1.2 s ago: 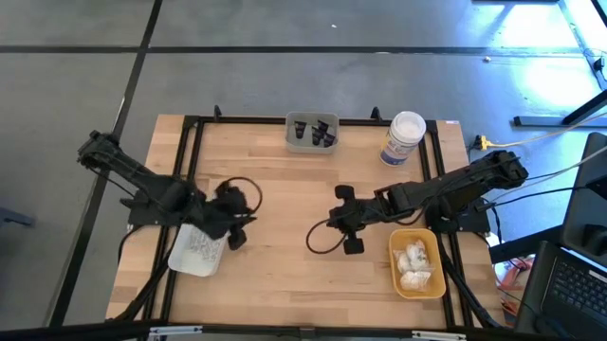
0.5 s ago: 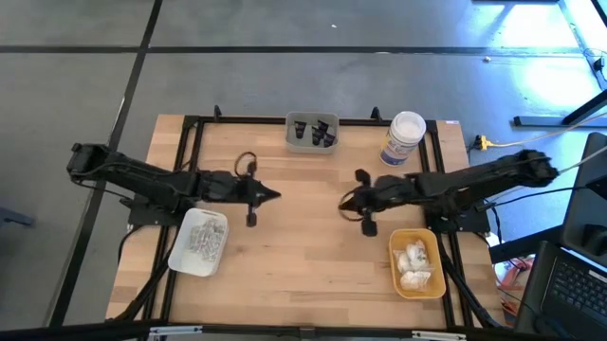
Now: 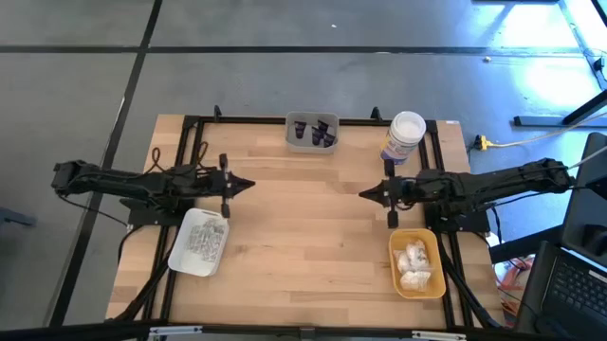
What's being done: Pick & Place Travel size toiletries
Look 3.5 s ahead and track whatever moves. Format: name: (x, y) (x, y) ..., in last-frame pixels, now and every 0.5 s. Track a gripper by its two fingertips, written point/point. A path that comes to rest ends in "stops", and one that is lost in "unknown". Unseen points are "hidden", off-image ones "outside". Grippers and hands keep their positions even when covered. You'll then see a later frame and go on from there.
robot's left gripper: (256, 184)/(256, 184) (242, 183)/(242, 183) (236, 184)/(236, 184) stops
robot's right gripper: (359, 195)/(359, 195) (367, 193)/(367, 193) (375, 189)/(375, 189) (376, 192)/(376, 192) (376, 195)/(377, 192) stops

